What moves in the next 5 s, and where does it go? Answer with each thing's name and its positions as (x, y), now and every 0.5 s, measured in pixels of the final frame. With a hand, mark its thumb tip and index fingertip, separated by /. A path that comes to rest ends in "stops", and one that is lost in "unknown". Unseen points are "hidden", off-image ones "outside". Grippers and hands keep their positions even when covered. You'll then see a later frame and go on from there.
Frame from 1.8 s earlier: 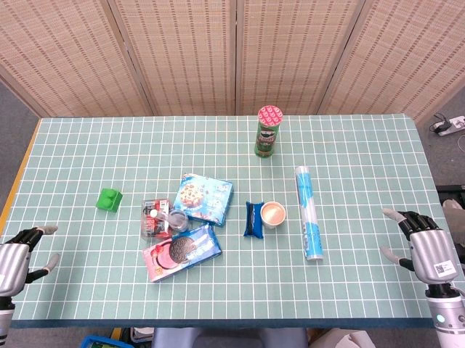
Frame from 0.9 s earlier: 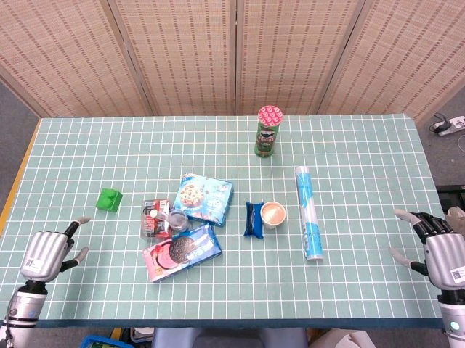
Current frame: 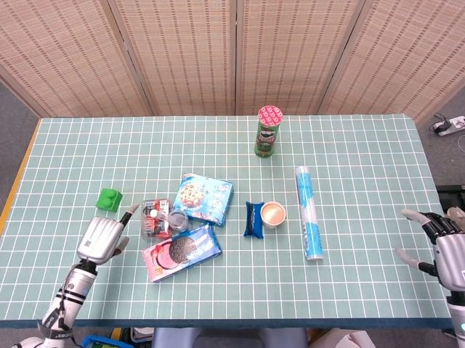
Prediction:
clear test tube with white cap: (167, 218) (167, 218) (172, 220) (176, 222) (174, 222) (176, 222) (174, 222) stops
left hand: (127, 238)/(138, 204) (148, 240)/(160, 205) (158, 237)/(172, 203) (166, 233)/(181, 199) (170, 240)/(180, 203) (182, 235)/(187, 207) (180, 229)/(181, 209) (180, 225)/(176, 212) (182, 224)/(175, 217) stops
right hand: (396, 249)/(402, 211) (398, 250)/(405, 212) (401, 250)/(408, 212) (404, 249)/(412, 211) (403, 249)/(410, 210) (404, 248)/(412, 210) (405, 248)/(413, 209) stops

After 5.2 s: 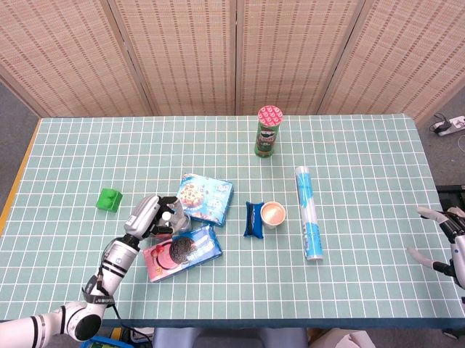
clear test tube with white cap: (174, 218) (163, 213) (142, 210) (124, 208) (117, 205) (109, 205) (113, 207) (117, 209) (112, 208) (116, 206) (124, 207)
left hand: (183, 220)/(177, 215) (172, 212)/(167, 207) (150, 206)/(145, 203) (130, 202)/(125, 201) (124, 201)/(118, 200) (118, 199)/(113, 199) (121, 202)/(116, 201) (125, 203)/(119, 203) (120, 202)/(115, 201) (123, 201)/(119, 200) (132, 203)/(126, 201)

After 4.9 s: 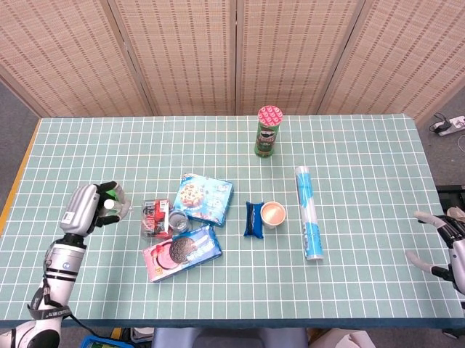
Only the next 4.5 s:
clear test tube with white cap: (120, 207) (148, 210) (166, 212) (165, 213) (169, 217) (172, 219) (172, 221) (176, 224) stops
left hand: (129, 202)/(122, 201) (156, 207)/(150, 204) (174, 208)/(168, 206) (173, 211)/(168, 208) (175, 216)/(171, 212) (180, 219)/(175, 214) (178, 225)/(179, 203) (157, 233)/(157, 194) (110, 243)/(106, 203) (81, 254)/(77, 215)

